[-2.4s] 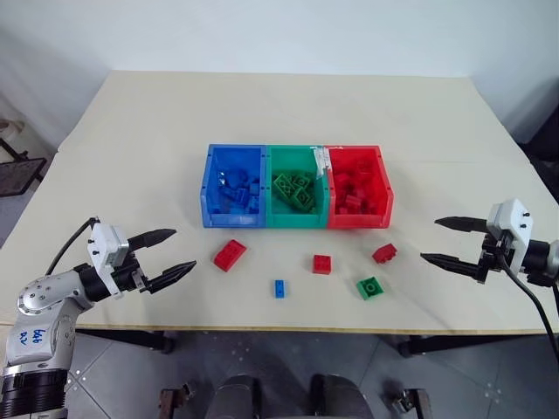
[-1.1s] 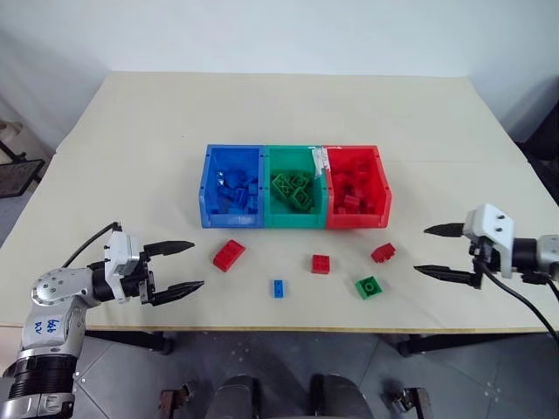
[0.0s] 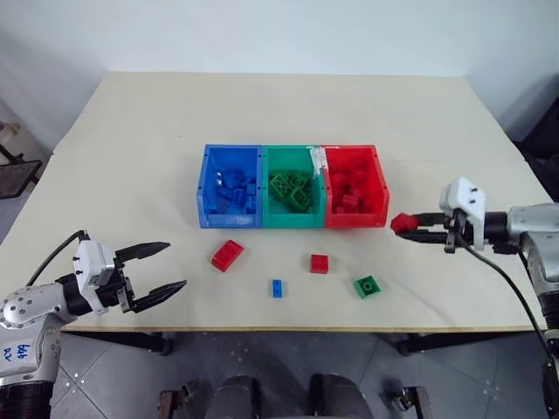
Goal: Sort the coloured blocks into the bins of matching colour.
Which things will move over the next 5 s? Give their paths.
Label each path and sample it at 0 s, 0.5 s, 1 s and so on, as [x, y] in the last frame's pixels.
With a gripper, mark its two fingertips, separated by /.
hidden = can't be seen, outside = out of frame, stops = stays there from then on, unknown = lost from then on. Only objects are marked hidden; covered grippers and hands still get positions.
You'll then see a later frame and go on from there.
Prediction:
small red block: [404, 223] [382, 197] [360, 191] [338, 184] stops
green square block: [368, 287] [368, 287] [368, 287] [368, 287] [366, 273] [364, 254] [343, 227] [317, 218] [292, 209] [284, 207] [283, 207]
left gripper: [170, 244]/[187, 281] [169, 243]/[185, 281] [168, 243]/[182, 283] [166, 244]/[179, 285] [162, 252]/[173, 297] [162, 257]/[172, 303] [164, 254]/[174, 299] [166, 250]/[177, 294] [168, 246]/[179, 289] [167, 242]/[178, 285] [163, 251]/[177, 294]
right gripper: [403, 216]/[396, 233] [402, 214]/[397, 237] [406, 236]/[406, 270] [411, 258]/[415, 302] [368, 252]/[370, 285] [353, 244]/[354, 266] [365, 223]/[360, 248] [390, 226]/[386, 256] [415, 229]/[412, 264] [381, 235]/[380, 272] [328, 244]/[327, 280]

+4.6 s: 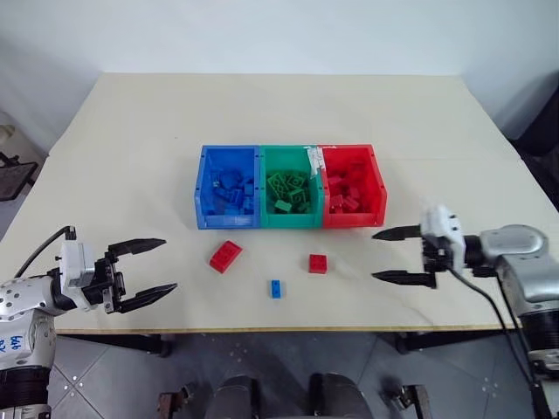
red square block: [320, 264] [320, 264] [318, 252] [343, 189] [345, 187] [342, 187] [342, 187] [342, 187] [342, 187] [353, 188] [353, 188]
left gripper: [167, 241]/[177, 285] [162, 253]/[176, 297] [161, 251]/[176, 295] [169, 245]/[183, 287] [169, 246]/[183, 288] [167, 248]/[180, 289] [166, 253]/[177, 296] [175, 259]/[191, 304] [259, 276]/[279, 316] [272, 264]/[293, 298] [281, 270]/[296, 292]
right gripper: [371, 237]/[371, 274] [317, 246]/[315, 281] [318, 243]/[314, 261] [353, 168]/[340, 190] [371, 202]/[364, 238] [382, 240]/[383, 280] [317, 256]/[321, 298] [304, 258]/[312, 301] [376, 228]/[383, 268] [384, 221]/[390, 262] [391, 216]/[395, 258]

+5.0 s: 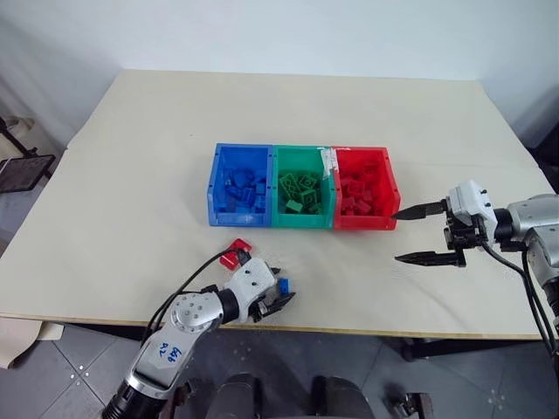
small blue block: [283, 287] [277, 271] [247, 179] [245, 194] [245, 194] [245, 194] [245, 194] [245, 194] [251, 194] [254, 194] [256, 193]
long red block: [233, 254] [233, 254] [233, 254] [233, 254] [233, 254] [233, 254] [233, 254] [233, 254] [269, 244] [349, 183] [372, 175]
left gripper: [281, 270]/[296, 292] [278, 261]/[289, 277] [239, 169]/[259, 181] [238, 195]/[264, 226] [194, 231]/[217, 264] [149, 257]/[170, 289] [200, 237]/[218, 269] [238, 239]/[255, 262] [273, 233]/[285, 248] [347, 173]/[364, 189] [368, 156]/[387, 175]
right gripper: [391, 216]/[395, 258] [395, 213]/[397, 253] [397, 215]/[397, 255] [397, 215]/[398, 255] [404, 210]/[406, 253] [414, 205]/[416, 252] [415, 204]/[415, 251] [412, 208]/[412, 252] [425, 208]/[423, 252] [435, 212]/[429, 257] [437, 215]/[428, 259]

